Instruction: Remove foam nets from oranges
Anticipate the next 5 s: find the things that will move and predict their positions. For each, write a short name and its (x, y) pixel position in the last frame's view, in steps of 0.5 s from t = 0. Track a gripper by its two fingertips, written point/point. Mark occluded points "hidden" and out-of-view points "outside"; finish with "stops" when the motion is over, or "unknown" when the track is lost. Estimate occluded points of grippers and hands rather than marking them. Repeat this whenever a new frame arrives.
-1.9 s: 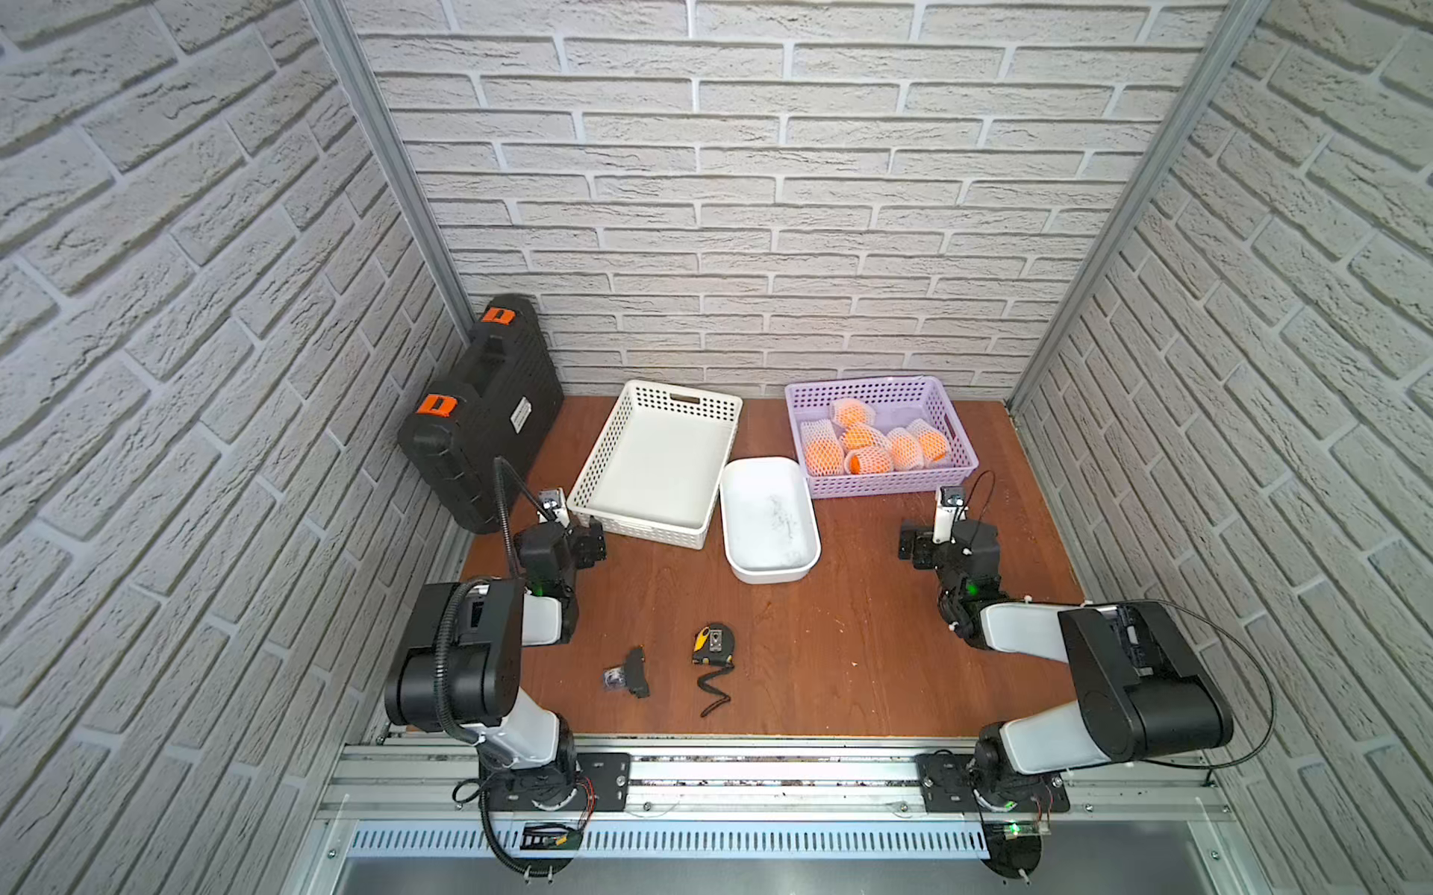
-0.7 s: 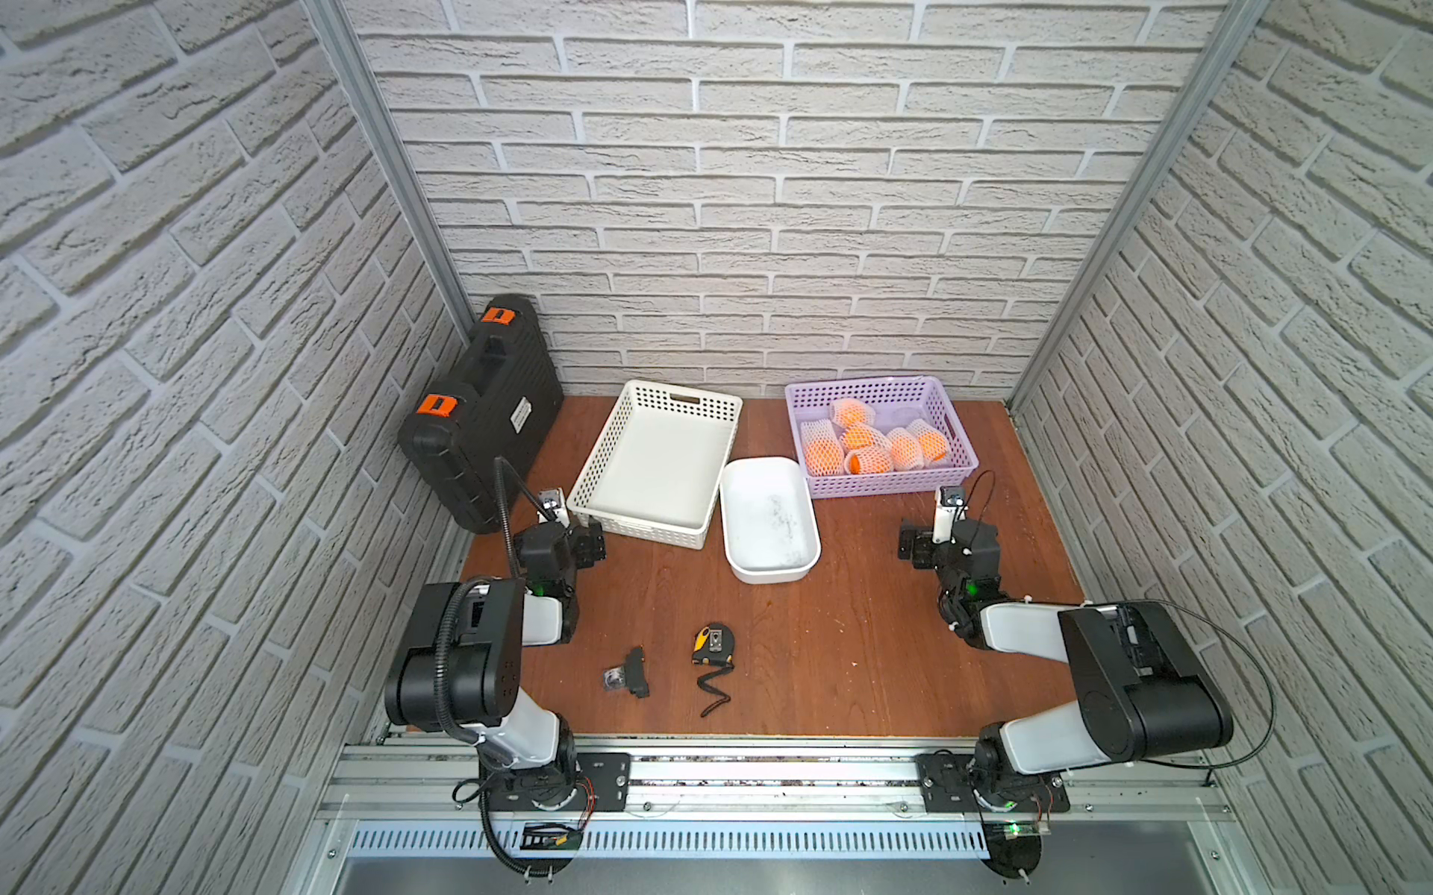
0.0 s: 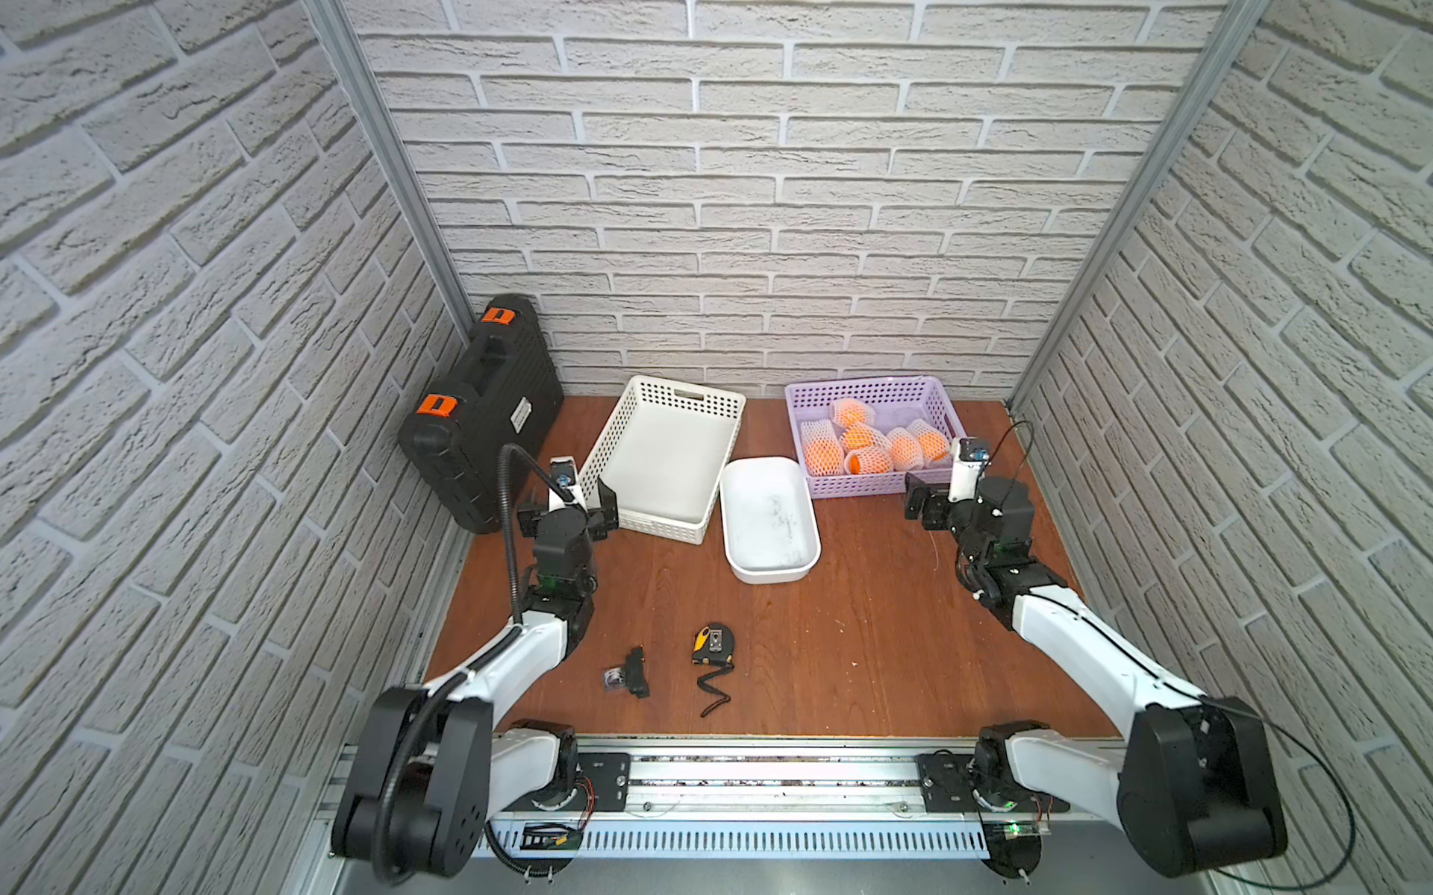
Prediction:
robot's left gripper: (535, 490)/(595, 482) (536, 453)/(595, 432) (591, 465)/(642, 439) (626, 481)/(674, 458) (644, 492)/(691, 470) (651, 491)/(697, 469) (655, 493)/(701, 472) stops
robot's right gripper: (906, 476)/(963, 476) (920, 444)/(965, 457) (826, 450)/(866, 453) (811, 447)/(846, 449) (811, 443)/(845, 443) (808, 449)/(846, 448) (808, 448)/(840, 446) (806, 450)/(848, 448) (809, 455)/(851, 453) stops

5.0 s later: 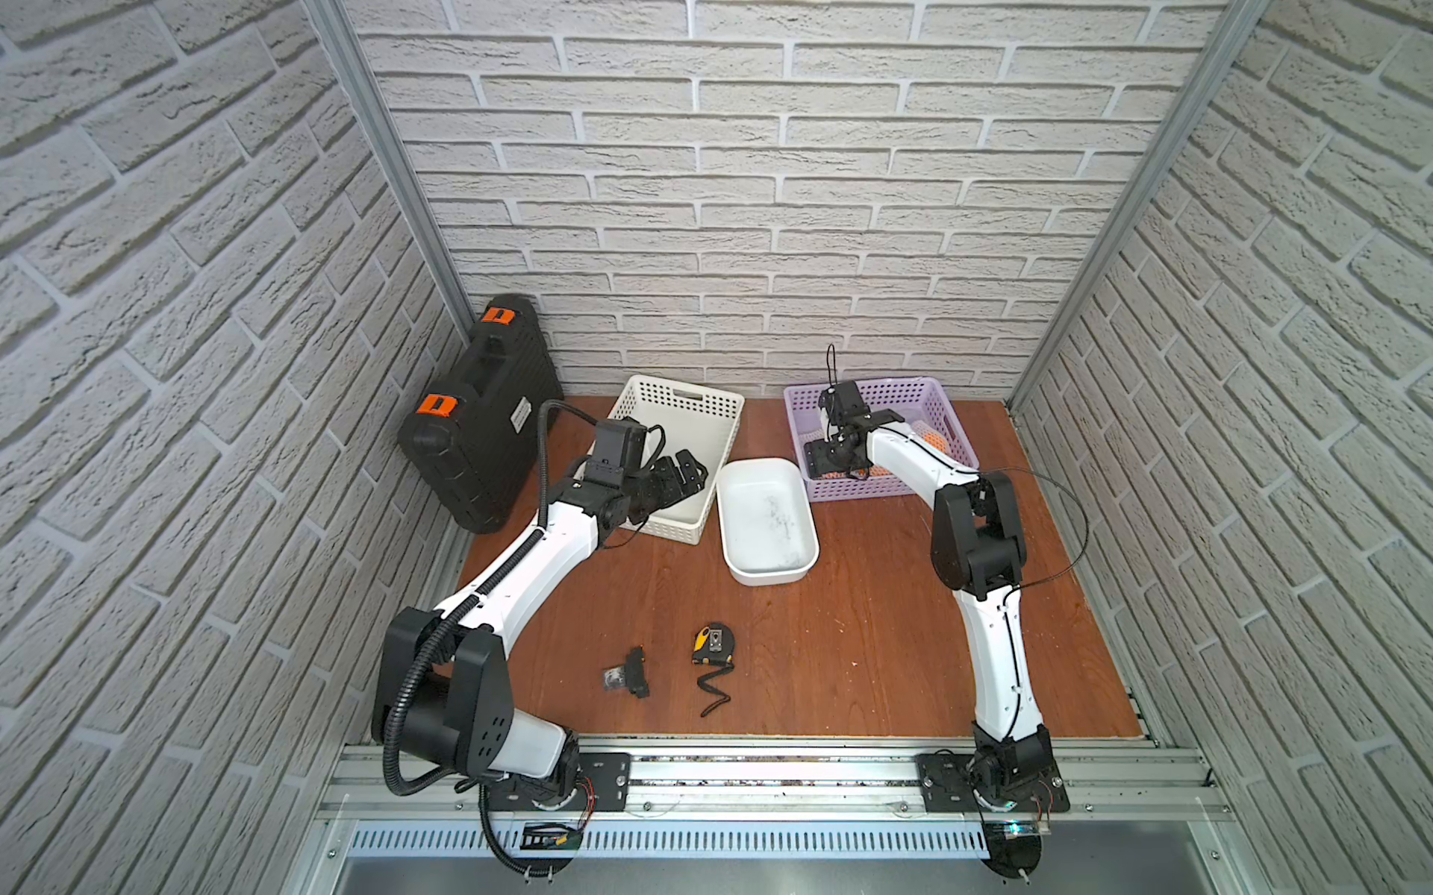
orange: (826, 456) (828, 445) (815, 450) (791, 471) (774, 487) (768, 494) (766, 493) (766, 481) (756, 469) (745, 458) (743, 456)
white foam net: (824, 450) (822, 437) (807, 440) (783, 460) (769, 477) (764, 485) (762, 484) (759, 472) (752, 464) (744, 457) (743, 456)
robot's left gripper: (663, 496)/(707, 473) (681, 480)/(721, 457) (744, 477)/(775, 457) (755, 481)/(776, 456) (766, 493)/(789, 464) (766, 501)/(786, 477) (767, 498)/(782, 478) (763, 483)/(775, 460) (749, 477)/(757, 454) (735, 463)/(741, 440) (735, 457)/(739, 433)
robot's right gripper: (813, 465)/(848, 458) (812, 424)/(848, 416) (795, 459)/(824, 441) (784, 488)/(809, 468) (758, 499)/(783, 473) (757, 507)/(781, 480) (755, 507)/(781, 481) (752, 489)/(783, 465) (758, 471)/(793, 455) (796, 471)/(811, 478) (779, 473)/(783, 478)

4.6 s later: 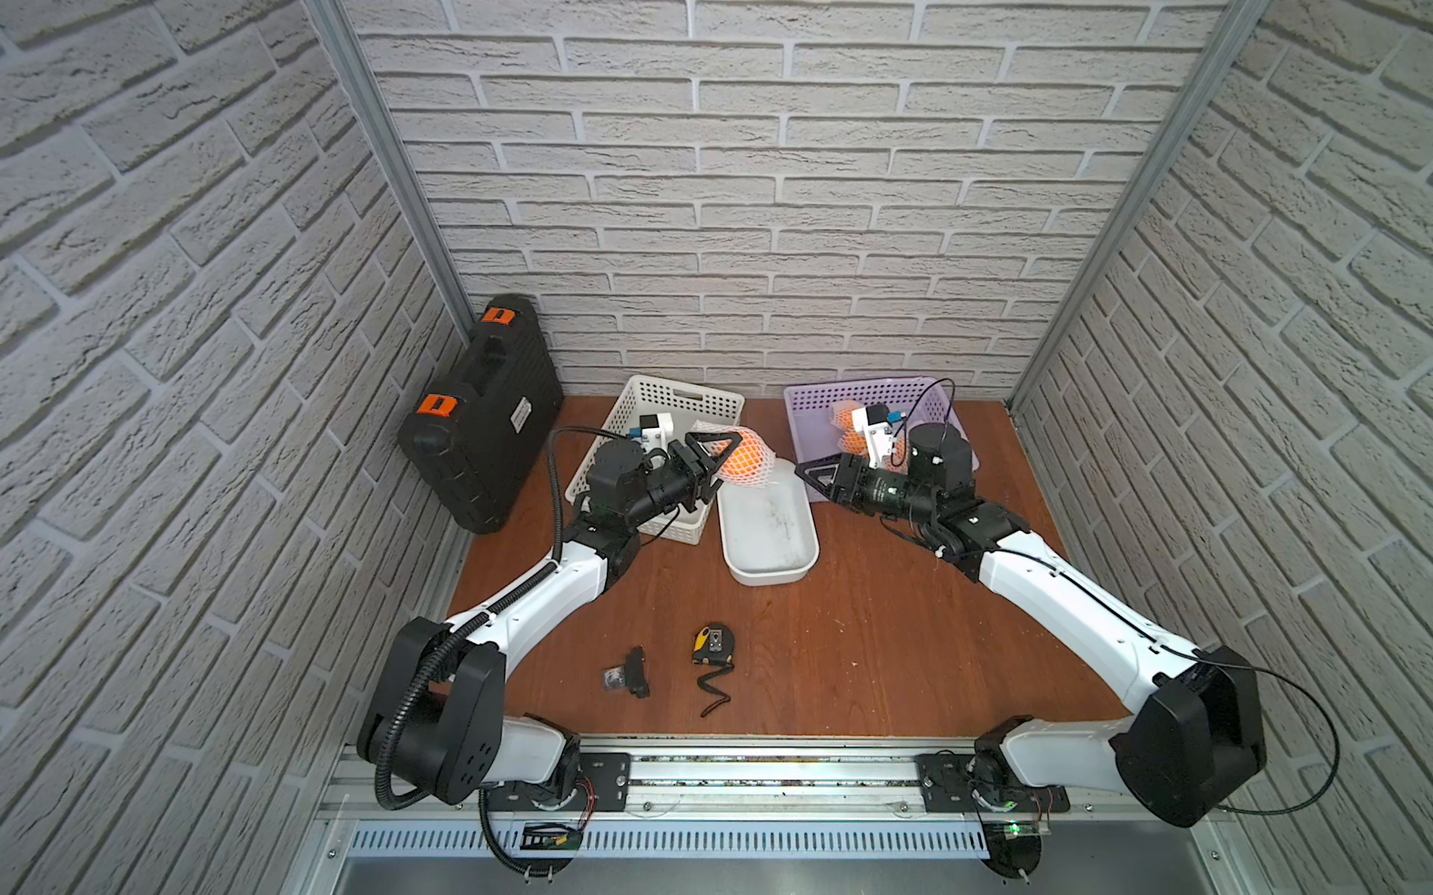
robot's right gripper: (796, 470)/(808, 477) (777, 473)/(781, 478) (771, 464)/(774, 469) (759, 450)/(761, 459) (756, 442)/(758, 457) (751, 443)/(752, 460) (749, 442)/(749, 458) (747, 448)/(749, 463) (750, 456)/(754, 470) (752, 460)/(757, 473) (761, 472)/(771, 482)

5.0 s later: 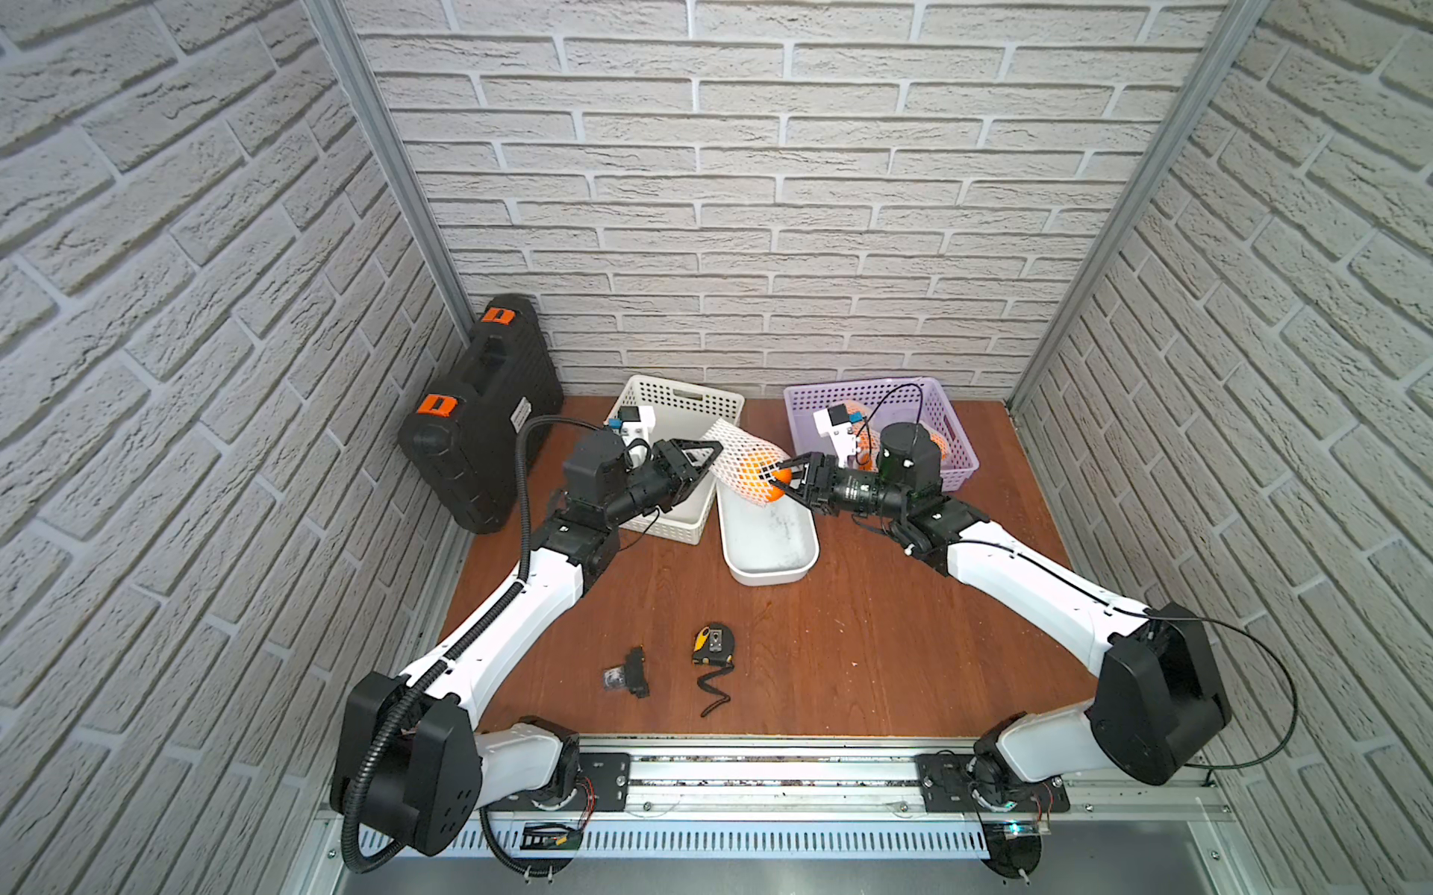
orange: (766, 474) (770, 480) (775, 486) (788, 490) (808, 494) (827, 498) (833, 499) (836, 499) (840, 499) (840, 499) (798, 493)
white foam net: (746, 463) (747, 465) (749, 467) (751, 477) (754, 492) (756, 507) (753, 506) (748, 500) (743, 494) stops
robot's left gripper: (715, 457)/(721, 446) (703, 458)/(712, 441) (724, 464)/(730, 454) (693, 449)/(694, 447) (731, 478)/(733, 476) (759, 503)/(777, 495) (745, 493)/(790, 479) (753, 484)/(803, 479) (746, 486)/(791, 483) (725, 480)/(771, 484) (748, 492)/(767, 493)
robot's right gripper: (761, 472)/(771, 482) (767, 483)/(780, 491) (768, 484)/(781, 491) (778, 488)/(793, 493) (813, 492)/(835, 495) (823, 499)/(848, 501) stops

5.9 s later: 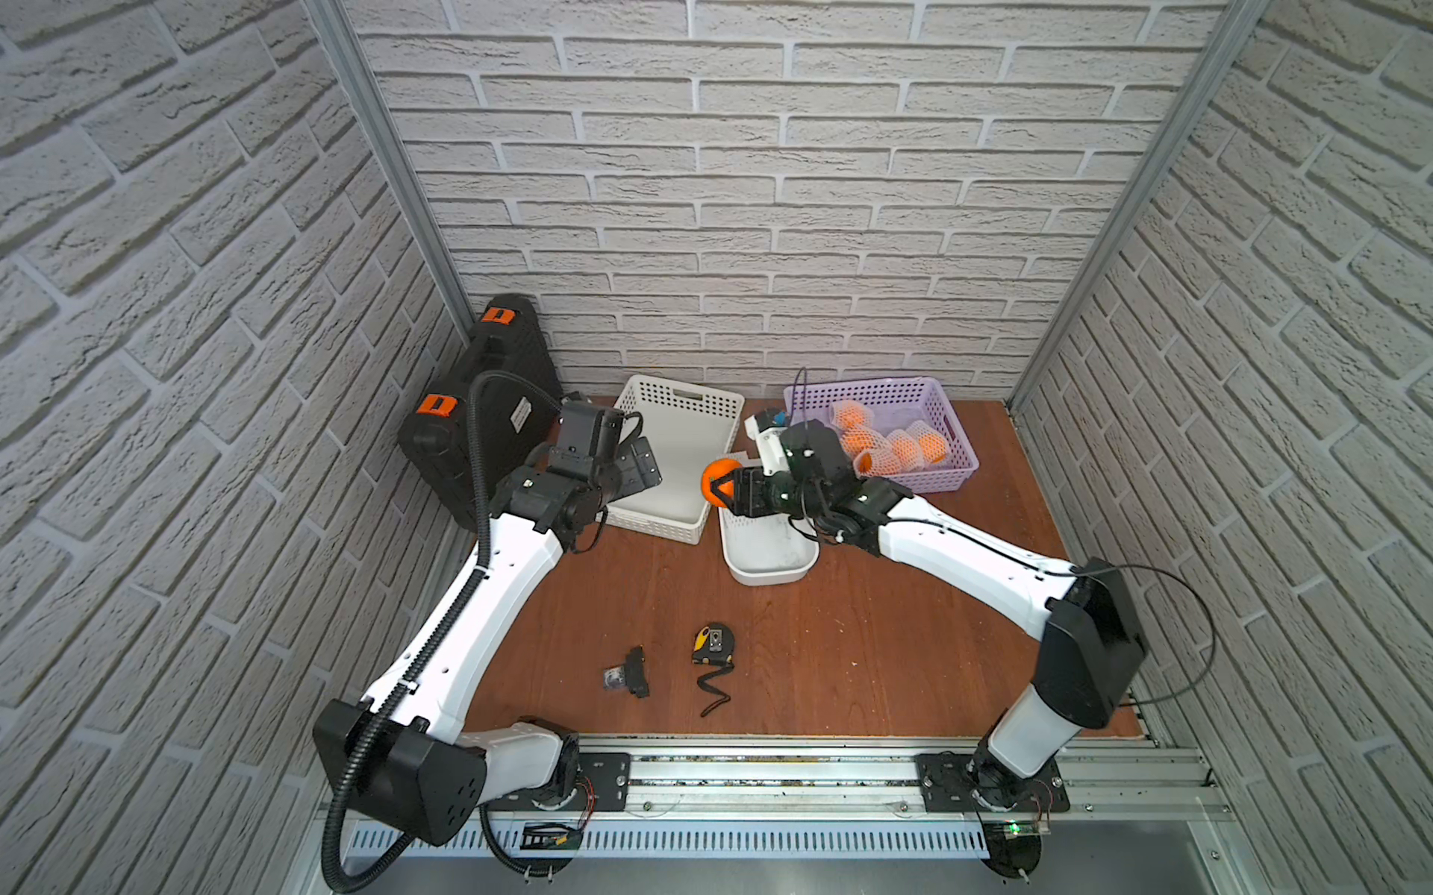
orange: (723, 481) (668, 484) (636, 494) (634, 490) (634, 490) (634, 490) hidden hidden hidden hidden (629, 488)
orange in white foam net: (875, 461) (875, 461) (875, 461) hidden (875, 461) (875, 461) (875, 461) (875, 461) (855, 457) (834, 453) (814, 451)
robot's left gripper: (588, 478)/(648, 457) (563, 509)/(619, 481) (567, 508)/(620, 478) (573, 507)/(624, 476) (590, 508)/(638, 478) (599, 508)/(646, 478) (604, 508)/(649, 478) (606, 508)/(651, 477) (612, 505)/(655, 475) (665, 486)/(701, 461) (752, 477)/(776, 438)
robot's right gripper: (716, 485)/(742, 482) (659, 483)/(685, 480) (641, 474)/(675, 468) (714, 425)/(753, 419) (855, 445)/(900, 449) (864, 457)/(909, 462) (857, 460)/(900, 464) (859, 462)/(891, 467) (857, 443)/(886, 449) (858, 417)/(885, 426) (807, 445)/(829, 446)

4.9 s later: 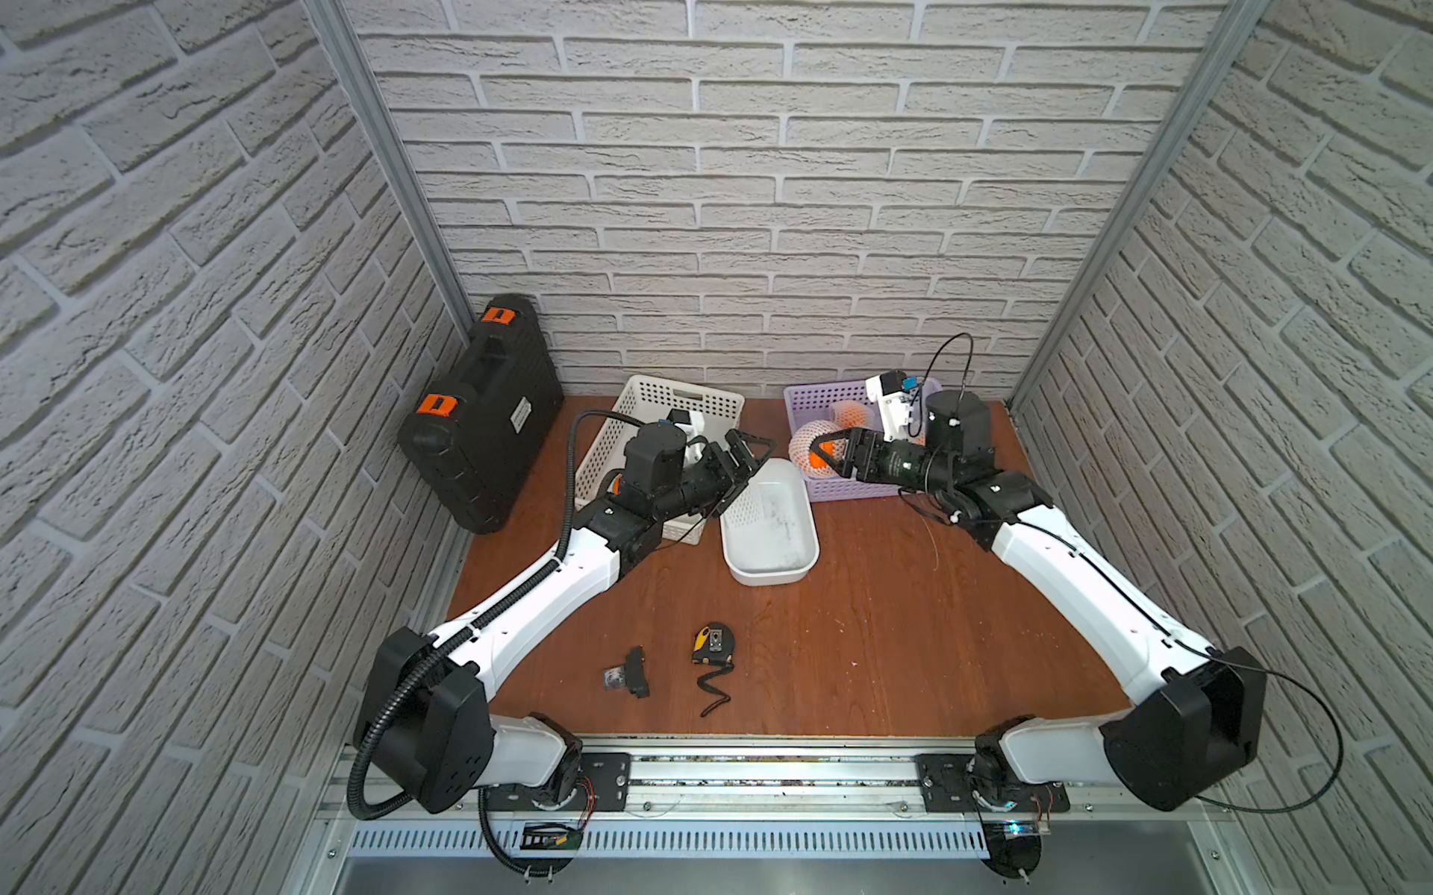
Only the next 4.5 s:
orange in white foam net: (817, 450) (802, 458) (790, 465) (790, 466) (788, 469) (785, 472) (782, 475) (775, 481) (767, 488) (768, 494)
robot's left gripper: (745, 478)/(773, 444) (765, 471)/(781, 427) (782, 488)/(798, 441) (789, 481)/(799, 446) (789, 486)/(801, 452) (782, 484)/(794, 454) (788, 486)/(798, 458) (782, 490)/(791, 465) (768, 492)/(779, 470) (770, 498)/(780, 478)
robot's right gripper: (813, 442)/(835, 446) (787, 462)/(815, 453) (773, 472)/(805, 457) (769, 473)/(804, 457) (764, 486)/(807, 467) (765, 492)/(806, 473) (770, 486)/(806, 472) (771, 487)/(800, 477) (817, 465)/(838, 470) (797, 471)/(808, 479)

